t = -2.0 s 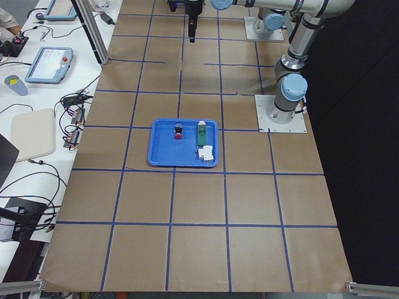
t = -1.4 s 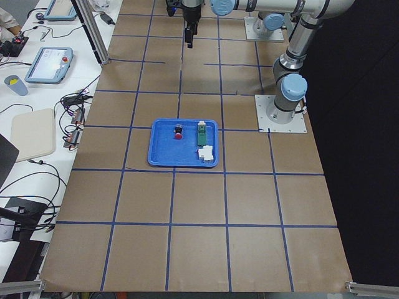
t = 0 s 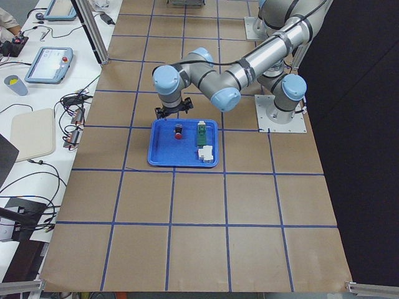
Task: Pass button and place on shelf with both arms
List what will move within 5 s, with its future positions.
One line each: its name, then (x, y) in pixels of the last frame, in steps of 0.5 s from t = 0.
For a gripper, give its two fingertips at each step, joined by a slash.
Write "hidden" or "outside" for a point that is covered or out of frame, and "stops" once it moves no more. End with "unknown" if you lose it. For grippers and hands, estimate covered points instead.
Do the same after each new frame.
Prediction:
robot's left gripper: (167, 119)/(186, 112) (165, 132)/(183, 130) (169, 136)/(185, 136) (171, 136)/(185, 137) (173, 134)/(180, 134) (170, 112)/(177, 112) (170, 72)/(177, 71) (178, 38)/(185, 37) (187, 20)/(194, 20) stops
robot's right gripper: outside outside outside outside outside outside outside outside outside (188, 1)/(203, 0) (189, 4)/(205, 3)

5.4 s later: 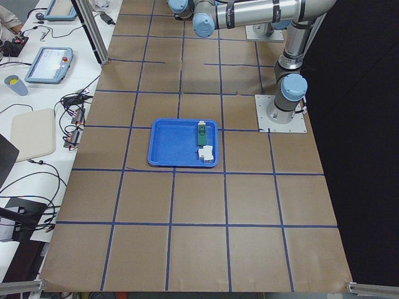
robot's left gripper: (189, 20)/(197, 19) (192, 16)/(200, 15) (193, 14)/(200, 13) (193, 13)/(200, 12) (193, 13)/(201, 12) (193, 13)/(201, 12) (193, 12)/(201, 11) (187, 14)/(203, 9) (192, 27)/(206, 17) (198, 34)/(207, 21) (197, 39)/(201, 27)
robot's right gripper: (188, 8)/(204, 7) (186, 10)/(202, 10) (187, 11)/(203, 10) (190, 9)/(206, 8) (192, 8)/(208, 7) (194, 9)/(207, 8) (197, 10)/(204, 9) (195, 8)/(203, 7) outside outside outside

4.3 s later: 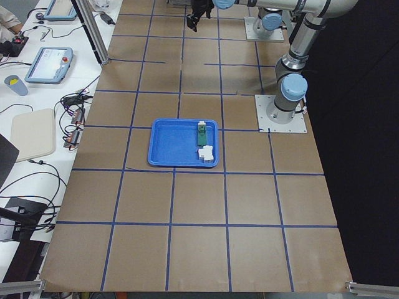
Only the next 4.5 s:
robot's left gripper: (196, 32)/(208, 20) (198, 38)/(204, 26) (196, 39)/(199, 27) stops

